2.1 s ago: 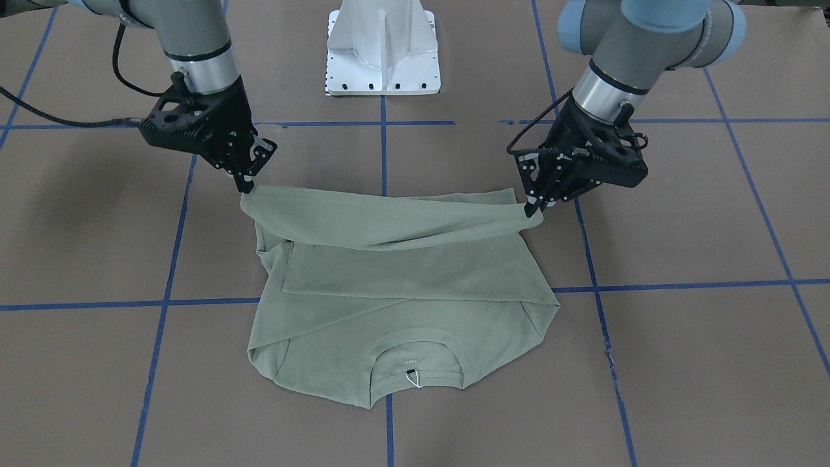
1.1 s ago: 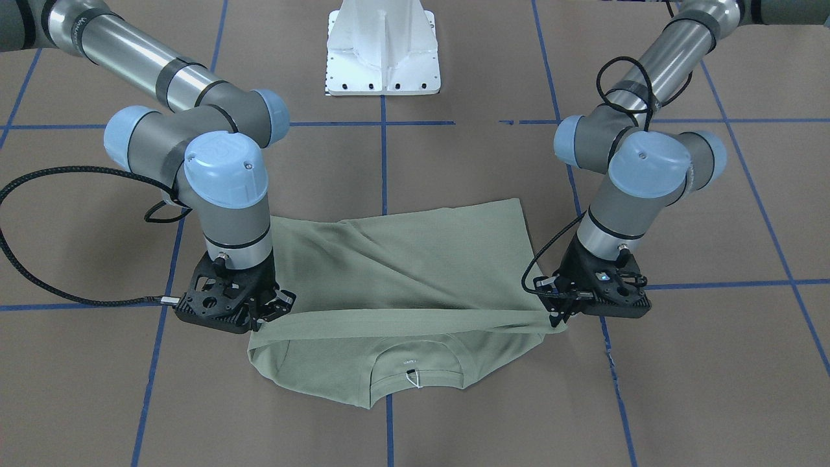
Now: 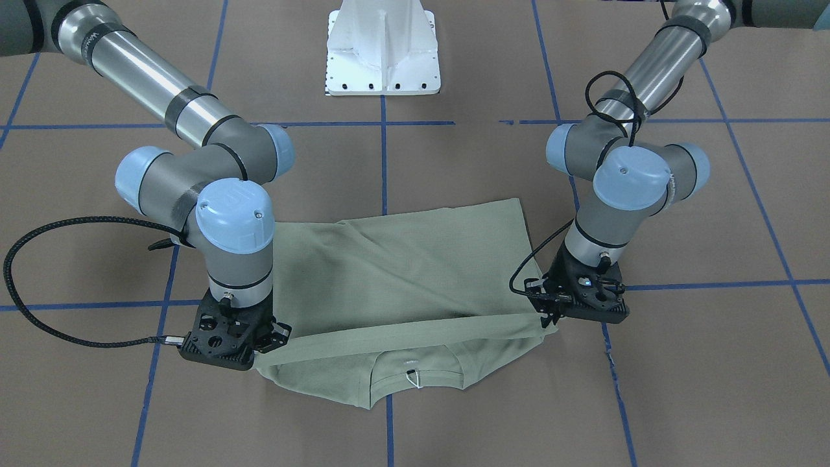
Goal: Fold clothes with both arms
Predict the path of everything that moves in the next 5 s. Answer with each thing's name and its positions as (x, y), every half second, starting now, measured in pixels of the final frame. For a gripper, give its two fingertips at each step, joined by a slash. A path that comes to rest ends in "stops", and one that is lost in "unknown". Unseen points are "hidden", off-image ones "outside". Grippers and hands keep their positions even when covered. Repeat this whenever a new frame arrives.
sage green T-shirt: (402, 297) (402, 297) (402, 297) (402, 297) (402, 297) (402, 297) (402, 297) (402, 297) (402, 297) (418, 305) (452, 322)
robot's left gripper: (547, 325)/(544, 324) (551, 326)/(541, 324) (565, 304)/(519, 289) (575, 255)/(529, 240) (555, 215)/(515, 202) (534, 211)/(500, 203) (527, 214)/(503, 209) (521, 213)/(505, 209) (516, 212)/(507, 210) (525, 218)/(524, 218) (599, 288)/(598, 288)
robot's right gripper: (249, 357)/(247, 357) (251, 359)/(242, 357) (237, 366)/(188, 366) (160, 372)/(93, 383) (90, 374)/(19, 390) (66, 369)/outside (64, 369)/outside (68, 367)/outside stops

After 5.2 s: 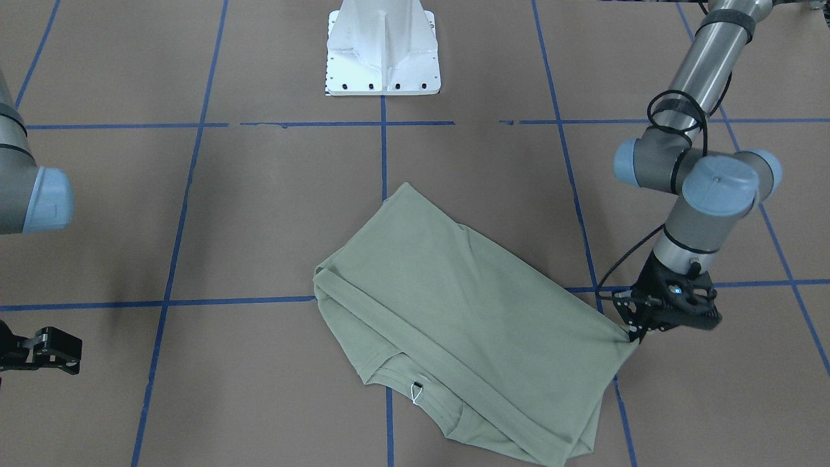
sage green T-shirt: (468, 330) (484, 340) (500, 350) (503, 352) (503, 352) (503, 352) (503, 352) (503, 352) (488, 341) (461, 322) (434, 303)
robot's left gripper: (633, 339)/(632, 339) (674, 417)/(672, 417) (695, 413)/(654, 400) (703, 394)/(647, 376) (704, 391)/(647, 373) stops
robot's right gripper: (75, 368)/(3, 385) (85, 363)/(14, 380) (254, 333)/(196, 330) (359, 295)/(316, 280) (373, 289)/(342, 275) (377, 295)/(351, 283) (379, 293)/(356, 284) (378, 293)/(359, 285) (372, 291)/(369, 290) (371, 272)/(370, 271) (335, 195)/(333, 194)

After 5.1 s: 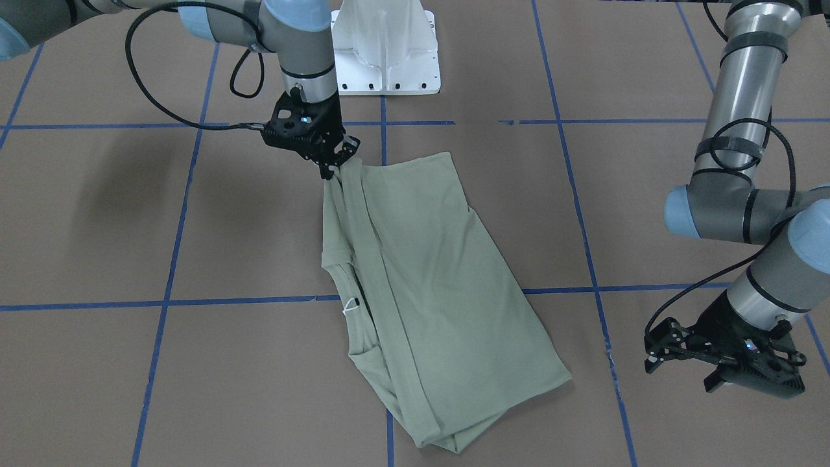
sage green T-shirt: (429, 300) (418, 277) (410, 262) stops
robot's left gripper: (703, 387)/(647, 368) (701, 386)/(645, 368) (699, 386)/(643, 367) (698, 386)/(642, 367) (695, 385)/(639, 365) (687, 381)/(633, 360) stops
robot's right gripper: (330, 180)/(328, 180) (331, 136)/(330, 136) (334, 136)/(326, 135) (346, 161)/(306, 162) (373, 182)/(332, 187) (366, 198)/(334, 201) (357, 202)/(332, 204) (332, 201)/(321, 202) (286, 196)/(274, 198) (315, 199)/(294, 203) (343, 198)/(325, 203)

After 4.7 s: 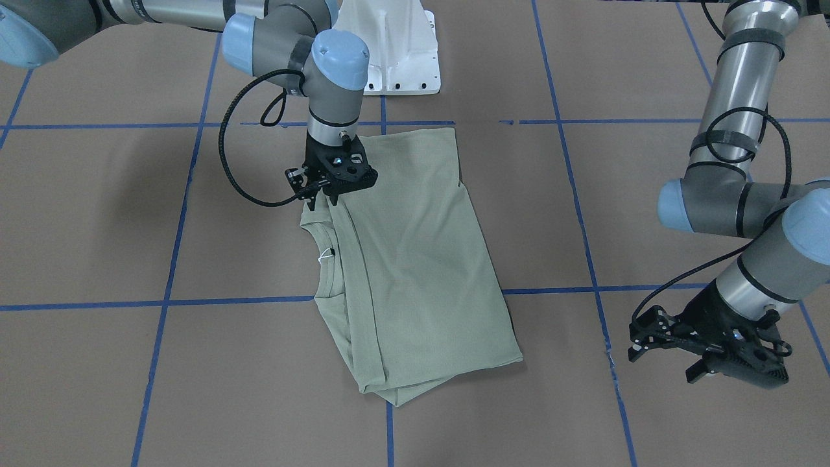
robot's right gripper: (331, 203)/(310, 208) (344, 195)/(327, 200) (339, 196)/(328, 200) (318, 202)/(318, 202) (294, 195)/(281, 199) (316, 195)/(275, 207) (342, 192)/(304, 206) (337, 196)/(308, 207) (322, 205)/(316, 207) (315, 208)/(314, 208) (298, 203)/(288, 206)

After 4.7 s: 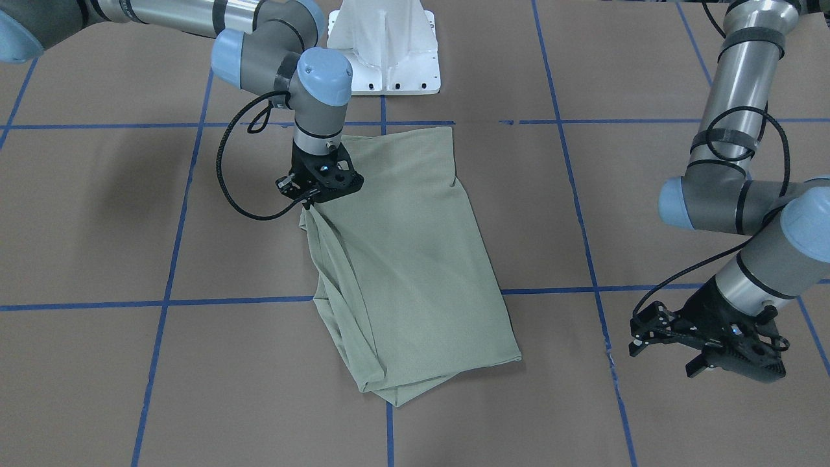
robot's right gripper: (308, 207)/(308, 207) (300, 200)/(277, 206) (311, 205)/(268, 217) (335, 227)/(289, 239) (340, 243)/(296, 254) (332, 244)/(288, 255) (314, 253)/(268, 263) (270, 282)/(220, 292) (312, 292)/(259, 300) (365, 292)/(316, 301) (362, 292)/(316, 301)

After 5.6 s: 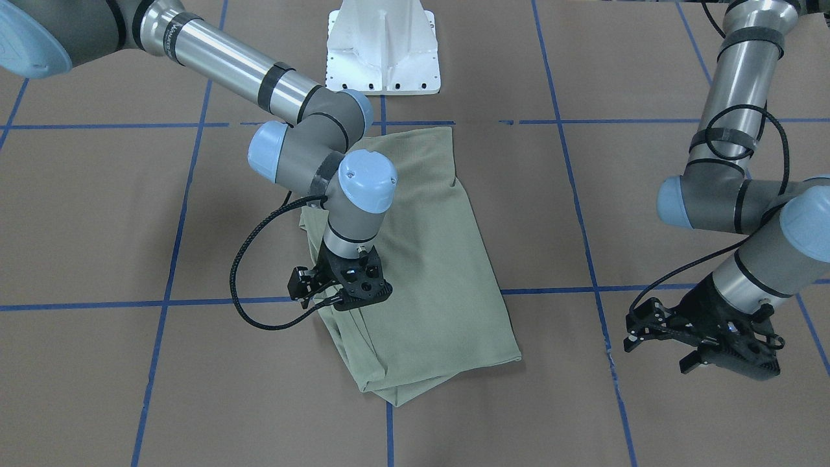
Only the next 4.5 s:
robot's left gripper: (678, 368)/(625, 348) (677, 368)/(625, 347) (675, 367)/(623, 347) (666, 366)/(614, 346) (656, 360)/(603, 337) (654, 358)/(601, 335) (642, 349)/(591, 328) (638, 347)/(588, 325) (635, 343)/(586, 322) (633, 337)/(585, 314)
robot's right gripper: (351, 295)/(305, 305) (318, 313)/(270, 323) (263, 334)/(211, 343) (294, 346)/(239, 356) (357, 342)/(302, 348) (375, 343)/(323, 346) (390, 349)/(345, 350) (397, 356)/(361, 356) (388, 358)/(358, 357) (376, 362)/(360, 361)

